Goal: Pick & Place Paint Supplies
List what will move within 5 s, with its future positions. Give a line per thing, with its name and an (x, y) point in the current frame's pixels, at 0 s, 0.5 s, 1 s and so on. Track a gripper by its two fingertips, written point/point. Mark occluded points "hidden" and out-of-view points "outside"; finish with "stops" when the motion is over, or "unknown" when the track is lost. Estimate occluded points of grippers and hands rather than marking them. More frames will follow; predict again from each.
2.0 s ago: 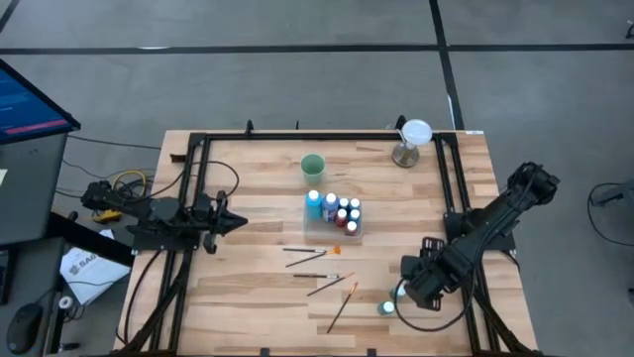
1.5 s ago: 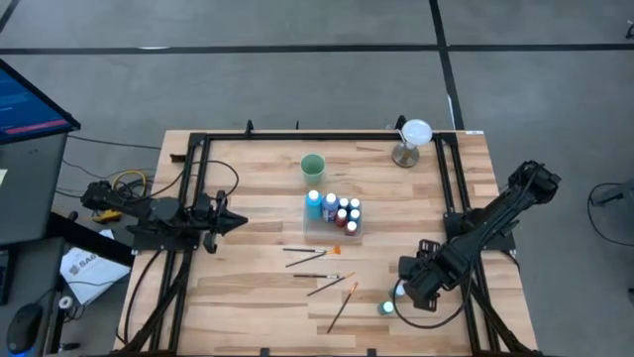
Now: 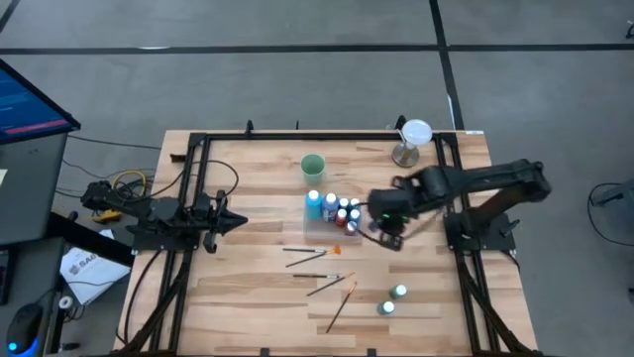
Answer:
small blue paint bottle: (373, 226) hidden hidden hidden hidden hidden hidden hidden hidden (343, 228) (343, 228)
robot's right gripper: (381, 224)/(383, 217) (340, 220)/(342, 212) (336, 224)/(338, 217) (339, 228)/(341, 221) (338, 224)/(342, 218) (339, 227)/(344, 222) (337, 227)/(341, 221) (338, 230)/(343, 224) (336, 234)/(344, 224) (371, 245)/(378, 231) (415, 298)/(415, 277)

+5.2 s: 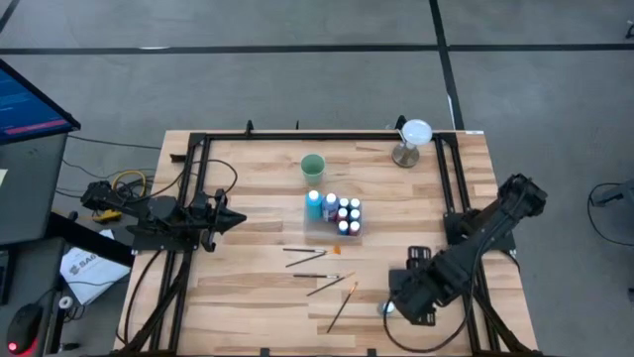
robot's right gripper: (411, 303)/(411, 282) (401, 301)/(400, 280) (398, 300)/(397, 281) (398, 295)/(398, 287) (396, 276)/(397, 268) (370, 232)/(373, 225) (327, 230)/(330, 223) (321, 223)/(326, 217) (321, 223)/(327, 219) (326, 224)/(332, 220) (325, 228)/(331, 223)

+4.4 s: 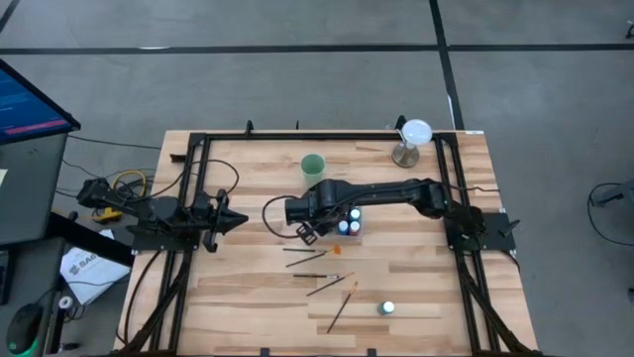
robot's right gripper: (323, 223)/(329, 219) (325, 227)/(330, 222) (323, 231)/(334, 221) (338, 239)/(348, 225) (381, 305)/(387, 283) (389, 326)/(390, 299) (392, 319)/(392, 295) (385, 320)/(385, 299) (384, 313)/(384, 304) (366, 297)/(367, 289) (315, 225)/(320, 219)

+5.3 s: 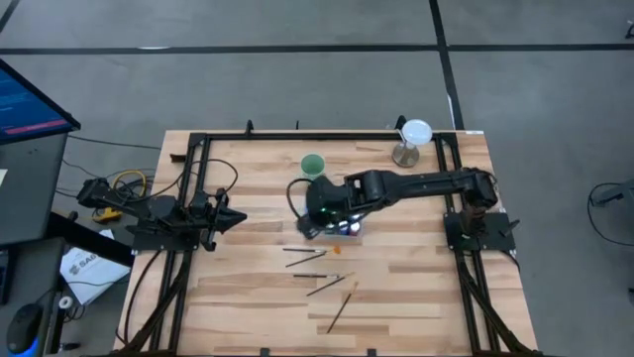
robot's right gripper: (309, 220)/(314, 216) (303, 221)/(309, 217) (312, 224)/(318, 220) (311, 225)/(316, 220) (310, 226)/(316, 221) (310, 230)/(316, 224) (305, 230)/(314, 222) (322, 242)/(331, 228) (366, 312)/(360, 294) (366, 305)/(359, 291) (357, 294)/(349, 284)

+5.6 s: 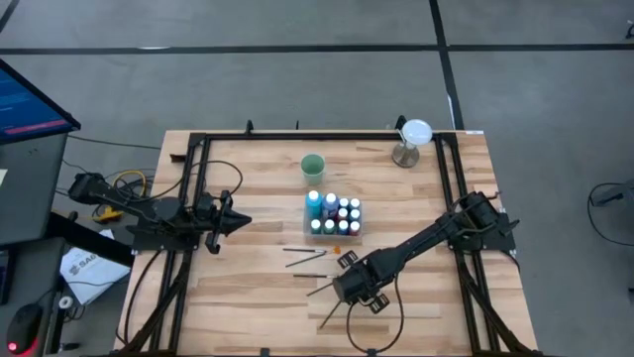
long orange-tipped paintbrush: (337, 305) (335, 301) (333, 297) (332, 235) (324, 167) (325, 156) (320, 162) (319, 163) hidden hidden hidden
robot's right gripper: (357, 292)/(352, 284) (352, 283)/(351, 283) (352, 281)/(352, 281) (344, 230)/(344, 230) (352, 155)/(352, 155) (352, 135)/(352, 135) (342, 138)/(342, 138) (341, 138)/(341, 138) (339, 136)/(339, 136) (339, 138)/(337, 135) (331, 148)/(327, 140)

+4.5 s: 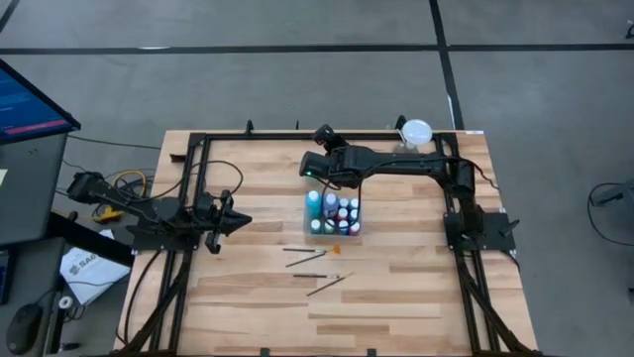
thin paintbrush: (330, 285) (330, 285) (330, 285) (330, 285) (330, 285) (330, 284) (330, 283) (338, 289) (346, 294) stops
flat black paintbrush: (317, 276) (317, 276) (317, 276) (317, 276) (317, 276) (317, 276) (317, 277) (313, 269) (310, 263) stops
robot's right gripper: (339, 138)/(337, 135) (331, 148)/(327, 140) (339, 232)/(338, 217) (353, 280)/(348, 267) (359, 275)/(356, 263) (351, 278)/(348, 268) (351, 273)/(351, 272) (355, 273)/(355, 273) (362, 258)/(362, 258) (363, 276)/(358, 266) (368, 282)/(363, 274)

